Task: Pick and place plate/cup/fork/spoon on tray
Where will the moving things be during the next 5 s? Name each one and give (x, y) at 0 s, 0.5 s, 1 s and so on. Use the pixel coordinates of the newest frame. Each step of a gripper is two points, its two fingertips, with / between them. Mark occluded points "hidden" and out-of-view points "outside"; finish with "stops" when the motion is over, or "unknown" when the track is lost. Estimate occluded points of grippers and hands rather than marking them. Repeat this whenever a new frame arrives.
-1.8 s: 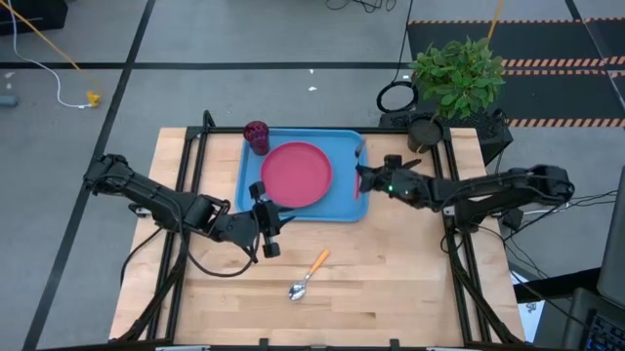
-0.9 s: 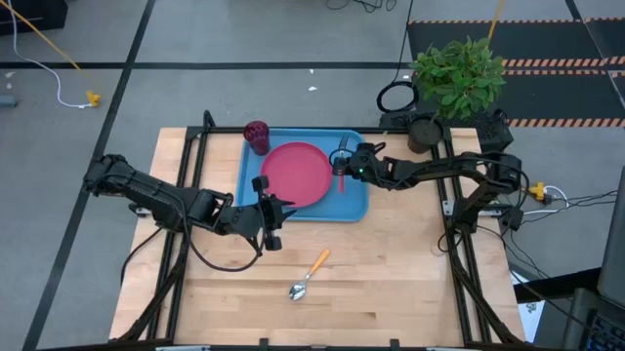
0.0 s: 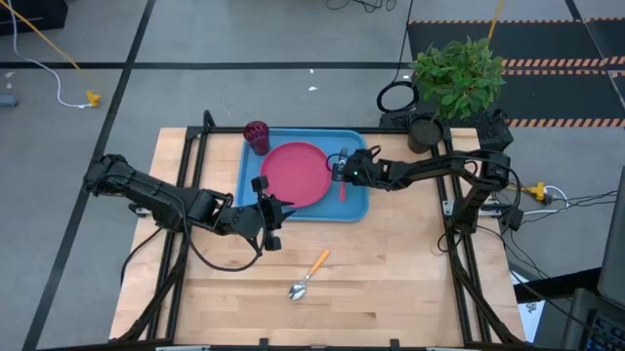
robot's left gripper: (294, 203)/(295, 210) (294, 203)/(295, 210) (294, 203)/(295, 210) (293, 207)/(294, 214) (293, 207)/(294, 214) (285, 209)/(287, 215) (294, 218)/(296, 224) (302, 219)/(304, 224) stops
robot's right gripper: (341, 171)/(342, 171) (339, 174)/(340, 174) (339, 173)/(342, 174) (338, 170)/(341, 171) (334, 197)/(336, 194) (340, 198)/(340, 198) stops

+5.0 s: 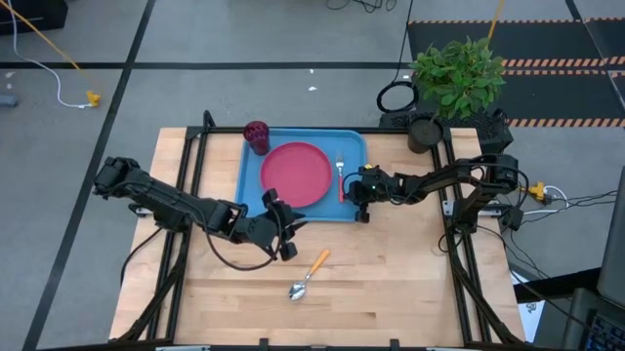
robot's left gripper: (305, 216)/(307, 222) (305, 217)/(307, 222) (305, 218)/(307, 224) (312, 234)/(313, 240) (320, 268)/(321, 273) (304, 266)/(309, 278) (307, 273)/(312, 288) (307, 268)/(310, 283) (308, 272)/(309, 278) (312, 269)/(312, 273) (312, 264)/(314, 273)
robot's right gripper: (343, 196)/(343, 196) (343, 197)/(343, 197) (344, 196)/(344, 196) (357, 193)/(357, 193) (368, 195)/(369, 194) (363, 202)/(363, 200) (361, 204)/(361, 202) (360, 205)/(360, 203) (360, 209)/(360, 207) (351, 224)/(351, 222) (335, 254)/(334, 252)

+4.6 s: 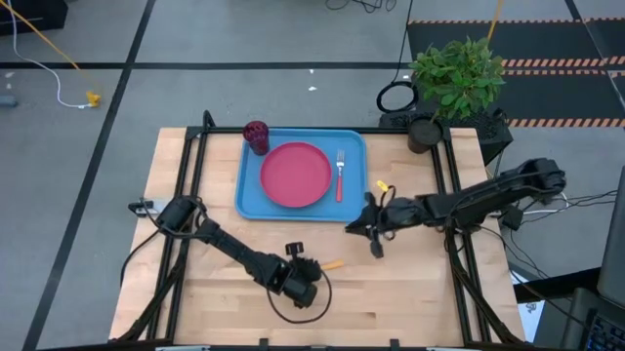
spoon with orange handle: (314, 270) (317, 270) (319, 269) (320, 269) (320, 269) (320, 266) (322, 248) (339, 186) (343, 175) (347, 165) (349, 171)
robot's left gripper: (312, 267)/(313, 272) (309, 262)/(311, 270) (283, 247)/(285, 253) (287, 247)/(289, 253) (291, 249)/(292, 255) (290, 248)/(291, 254) (280, 233)/(282, 239) (276, 241)/(277, 247) (278, 233)/(280, 239) (284, 230)/(286, 237) (289, 230)/(291, 236)
robot's right gripper: (346, 229)/(346, 227) (328, 259)/(328, 257) (315, 274)/(313, 269) (314, 273)/(311, 264) (317, 269)/(315, 265) (316, 264)/(315, 262) (320, 248)/(320, 245) (336, 190)/(338, 188) (351, 161)/(353, 160) (346, 163)/(348, 162) (346, 170)/(347, 170)

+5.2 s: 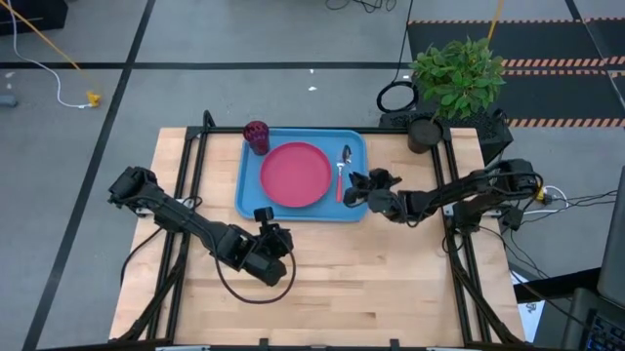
robot's left gripper: (289, 230)/(291, 236) (300, 233)/(301, 240) (301, 234)/(302, 240) (303, 235)/(303, 242) (303, 235)/(304, 241) (303, 235)/(304, 241) (303, 235)/(304, 241) (300, 235)/(301, 242) (272, 219)/(274, 224) (269, 226)/(269, 227) (264, 226)/(264, 226)
robot's right gripper: (350, 174)/(352, 173) (348, 170)/(350, 169) (355, 168)/(357, 168) (354, 172)/(356, 172) (352, 173)/(354, 173) (350, 173)/(354, 173) (346, 174)/(350, 173) (337, 202)/(339, 197) (363, 198)/(363, 198) (374, 213)/(374, 213) (378, 222)/(378, 222)

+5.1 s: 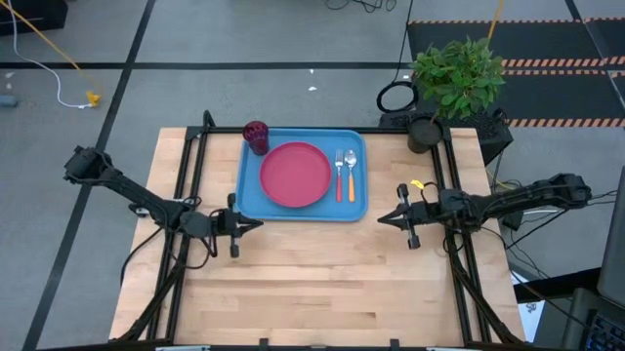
robot's left gripper: (263, 225)/(263, 225) (259, 224)/(259, 224) (257, 217)/(257, 218) (256, 216)/(256, 216) (257, 209)/(257, 210) (260, 201)/(260, 202) (253, 198)/(253, 199) (247, 193)/(247, 193) (244, 189)/(244, 189) (245, 201)/(245, 201) (246, 205)/(246, 205)
robot's right gripper: (379, 222)/(379, 222) (386, 219)/(386, 219) (394, 217)/(394, 217) stops

